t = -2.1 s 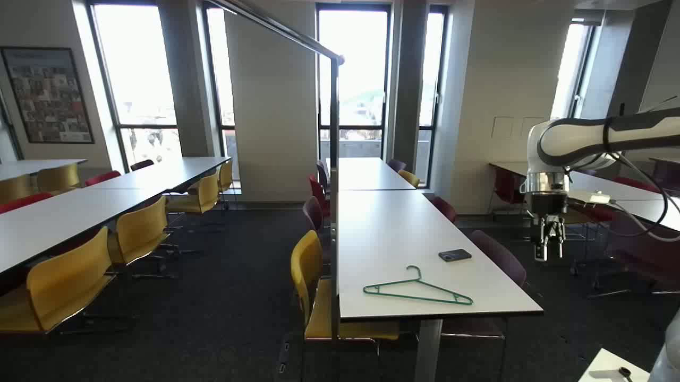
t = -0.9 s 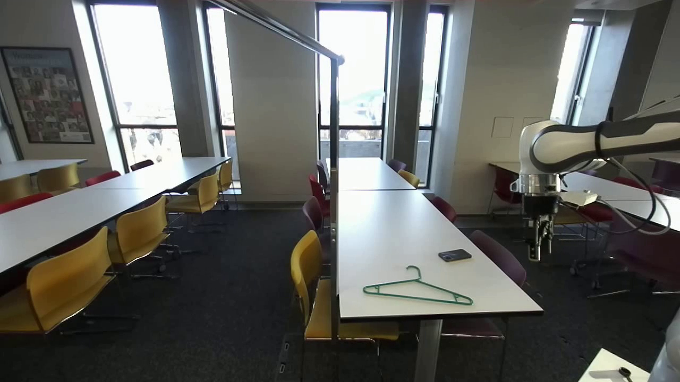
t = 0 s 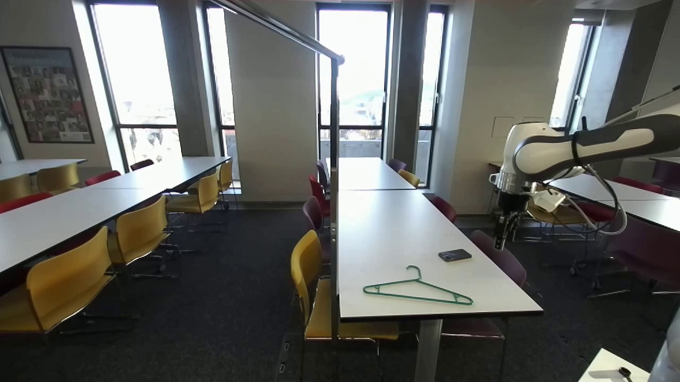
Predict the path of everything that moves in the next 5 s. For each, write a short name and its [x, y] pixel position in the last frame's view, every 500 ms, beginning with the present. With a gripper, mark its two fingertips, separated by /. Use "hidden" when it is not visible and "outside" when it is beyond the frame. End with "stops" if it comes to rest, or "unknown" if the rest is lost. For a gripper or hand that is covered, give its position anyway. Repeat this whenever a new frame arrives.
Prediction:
gripper: [508, 241]/[498, 250] [494, 233]/[489, 245] [460, 229]/[462, 245] [444, 240]/[448, 255] [442, 239]/[446, 254] [441, 247]/[445, 262] [434, 261]/[437, 275] [426, 269]/[427, 283] [422, 279]/[423, 294] [417, 284]/[418, 299] [414, 286]/[415, 301]

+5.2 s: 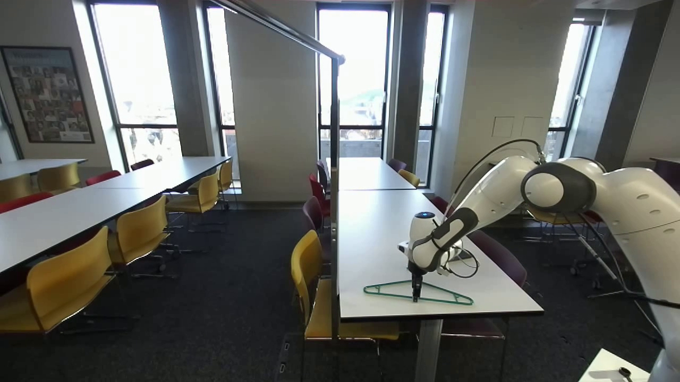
green clothes hanger: [418, 289] [419, 288] [420, 287] [420, 286] [420, 286] [420, 286] [420, 272] [421, 250] [427, 234] [433, 221] [427, 203]
gripper: [414, 288]/[415, 301] [415, 293]/[415, 298] [415, 294]/[415, 294] [417, 291]/[417, 297] [417, 292]/[417, 299] [417, 295]/[417, 296] [416, 284]/[416, 285] [417, 261]/[417, 263] [429, 247]/[430, 249] [438, 236]/[439, 239] [430, 224]/[431, 227]

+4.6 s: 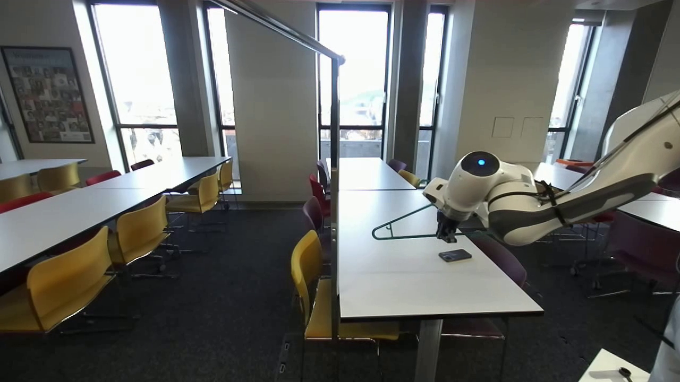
green clothes hanger: [433, 219] [426, 199] [418, 176] [413, 161] [409, 156] [401, 125] [390, 76] [375, 71] [364, 75] [358, 84] [352, 93]
gripper: [438, 234]/[438, 236] [428, 221]/[429, 223] [421, 195]/[422, 198] [414, 180]/[414, 183] [414, 181]/[414, 184] [399, 140]/[400, 143] [391, 95]/[392, 99] [374, 92]/[376, 94] [365, 95]/[367, 98] [358, 103]/[360, 105] [355, 113]/[357, 116]

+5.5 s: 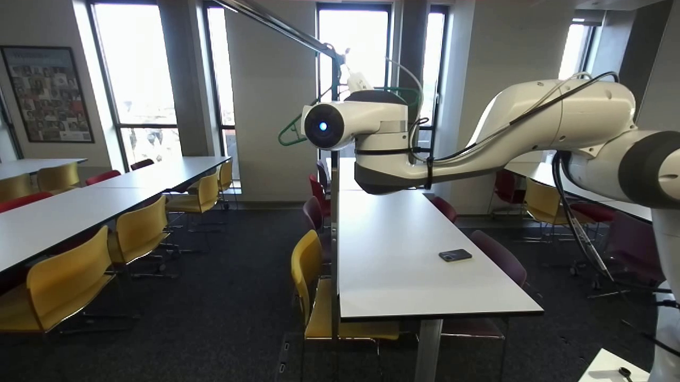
green clothes hanger: [347, 102] [344, 103] [341, 102] [317, 104] [326, 104] [335, 104] [325, 104] [314, 104] [314, 104] [324, 105] [323, 105]
gripper: [349, 121]/[355, 130] [324, 122]/[334, 150] [318, 167]/[323, 203] [322, 204]/[323, 240] [344, 262]/[344, 294] [391, 270]/[394, 298] [406, 272]/[414, 299] [406, 272]/[414, 299] [397, 246]/[410, 275] [368, 209]/[386, 235] [346, 194]/[369, 216]

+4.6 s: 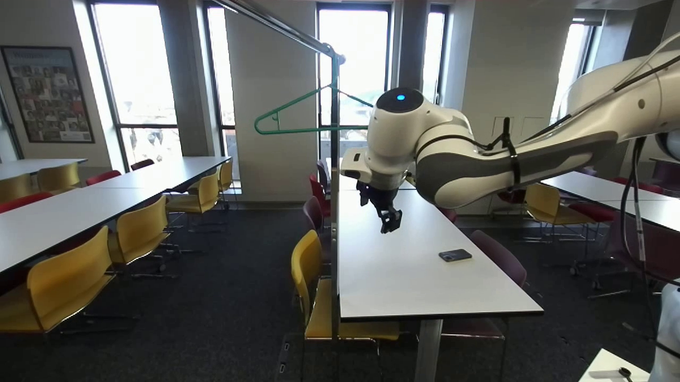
gripper: [364, 205]/[383, 229] [342, 192]/[366, 212] [325, 174]/[352, 189] [324, 163]/[350, 180] [324, 150]/[348, 169] [333, 149]/[349, 173] [317, 143]/[328, 170] [314, 118]/[323, 146] [321, 116]/[327, 135] [320, 127]/[321, 130] [318, 128]/[318, 130]

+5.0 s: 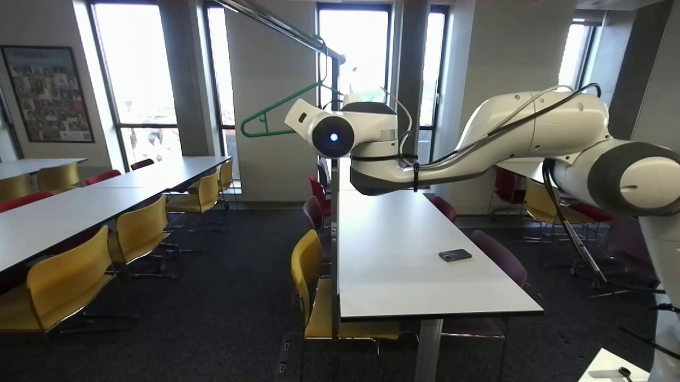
green clothes hanger: [316, 103] [317, 103] [324, 103] [322, 103] [320, 103] [319, 103] [324, 102] [326, 97] [341, 95] [356, 100] [371, 136]
gripper: [318, 128]/[318, 130] [317, 126]/[321, 140] [318, 127]/[322, 142] [317, 124]/[324, 154] [312, 129]/[319, 155] [316, 129]/[318, 139] [321, 129]/[321, 132] [323, 121]/[324, 125] [332, 100]/[333, 104] [352, 120]/[353, 124] [374, 141]/[375, 145]

